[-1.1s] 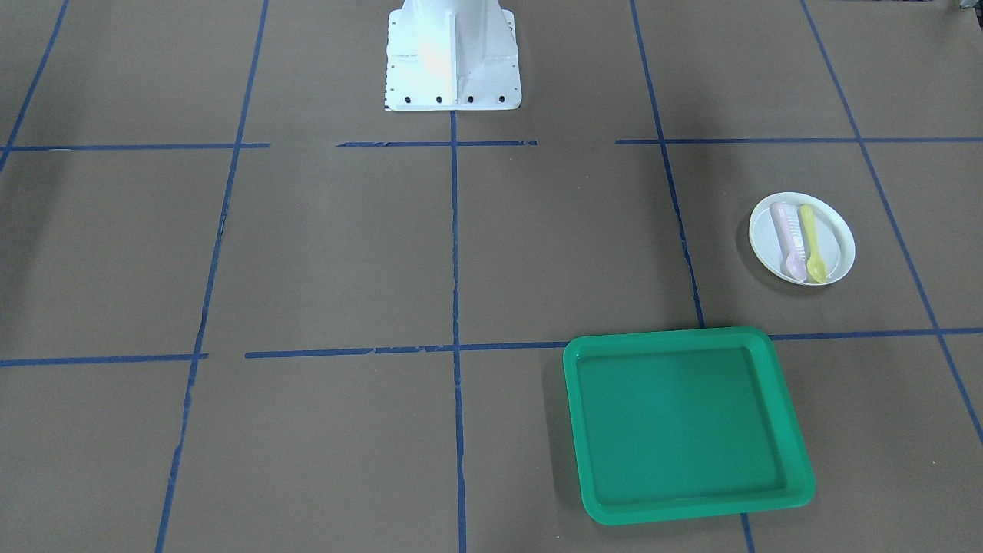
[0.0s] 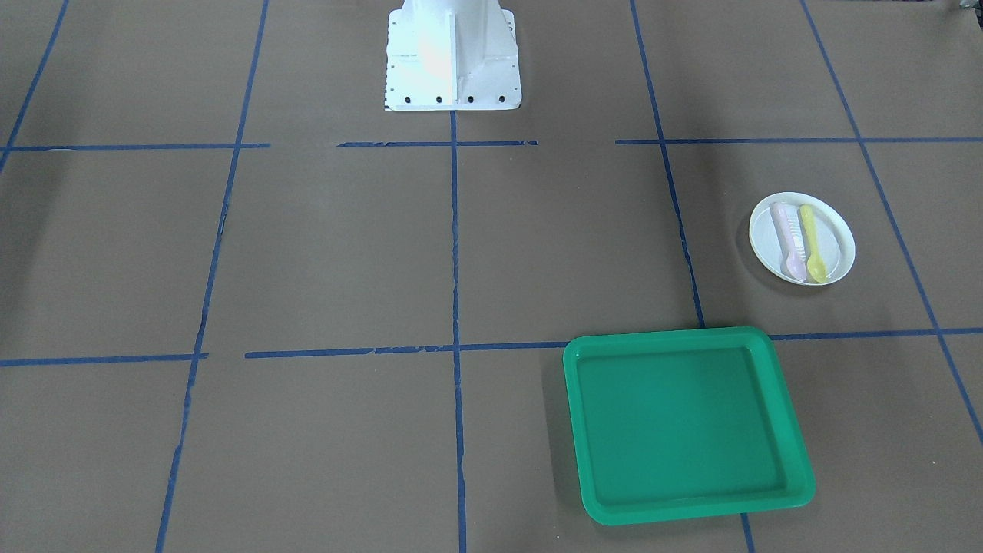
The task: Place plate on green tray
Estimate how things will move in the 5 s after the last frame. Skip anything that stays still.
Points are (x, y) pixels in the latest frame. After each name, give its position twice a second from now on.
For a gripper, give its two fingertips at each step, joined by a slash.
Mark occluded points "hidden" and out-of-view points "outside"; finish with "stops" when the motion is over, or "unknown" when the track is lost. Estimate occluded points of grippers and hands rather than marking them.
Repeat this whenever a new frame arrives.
white plate: (802, 238) (802, 238) (802, 238) (802, 238) (797, 237) (788, 234) (771, 282) (736, 349) (696, 410) (683, 411) (671, 412)
pink spoon: (788, 243) (788, 243) (788, 243) (788, 243) (782, 241) (772, 239) (754, 289) (717, 357) (679, 419) (667, 419) (654, 419)
yellow spoon: (813, 244) (813, 244) (813, 244) (813, 244) (807, 243) (797, 240) (783, 287) (747, 353) (707, 413) (694, 414) (682, 415)
black robot gripper: outside (915, 224)/(914, 230) (886, 229)/(884, 235) (852, 236)/(849, 240) (835, 236)/(832, 240) (831, 232)/(830, 236) (824, 276)/(824, 280) (790, 338)/(790, 342) (750, 393)/(750, 396) stops

